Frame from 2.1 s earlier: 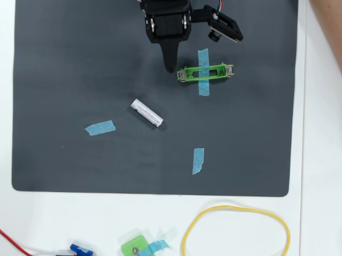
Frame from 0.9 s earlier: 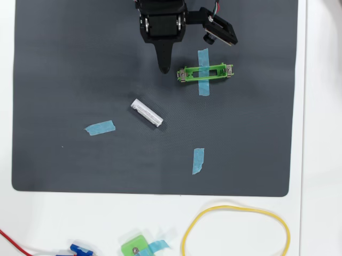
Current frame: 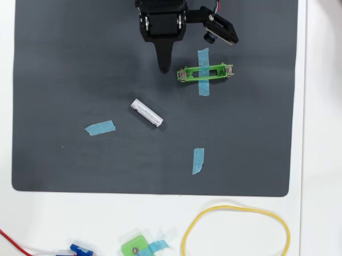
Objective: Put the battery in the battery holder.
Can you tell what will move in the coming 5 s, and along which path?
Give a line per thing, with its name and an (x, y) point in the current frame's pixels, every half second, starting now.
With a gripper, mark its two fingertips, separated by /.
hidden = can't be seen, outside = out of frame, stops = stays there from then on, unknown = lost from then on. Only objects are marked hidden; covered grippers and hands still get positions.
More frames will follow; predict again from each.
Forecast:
white cylindrical battery: (147, 113) (147, 113) (147, 113) (147, 113) (147, 113) hidden hidden hidden (142, 120) hidden hidden
gripper: (165, 80)/(165, 80) (165, 78)/(165, 78) (159, 99)/(159, 99) (162, 113)/(162, 113) (152, 115)/(152, 115) (155, 121)/(155, 121) (154, 120)/(159, 114) (154, 113)/(166, 97) (154, 106)/(166, 90) (154, 103)/(166, 87) (154, 94)/(157, 91)

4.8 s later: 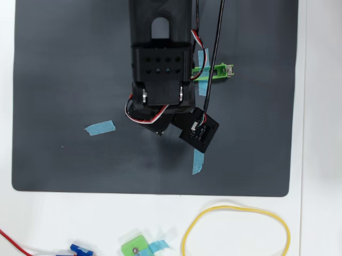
white cylindrical battery: hidden hidden (198, 71) (213, 75) (208, 69) (210, 70) (212, 71) (207, 70) stops
gripper: (154, 94)/(158, 88) (154, 83)/(157, 79) (198, 70)/(198, 66) (212, 74)/(212, 69) (206, 67)/(206, 62) (211, 69)/(211, 65) (210, 70)/(210, 66) (205, 67)/(205, 62) (204, 66)/(204, 62) (204, 66)/(204, 57) (203, 66)/(204, 43)

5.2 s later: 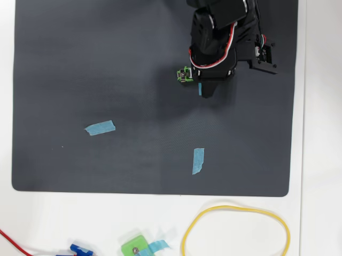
gripper: (200, 68)/(202, 45) (196, 69)/(196, 65) (193, 66)/(196, 46) (197, 68)/(200, 44) (198, 68)/(198, 68) (193, 62)/(193, 62) (194, 64)/(194, 64) (202, 74)/(202, 74) (201, 75)/(201, 75) (198, 72)/(198, 72) (199, 68)/(199, 68)

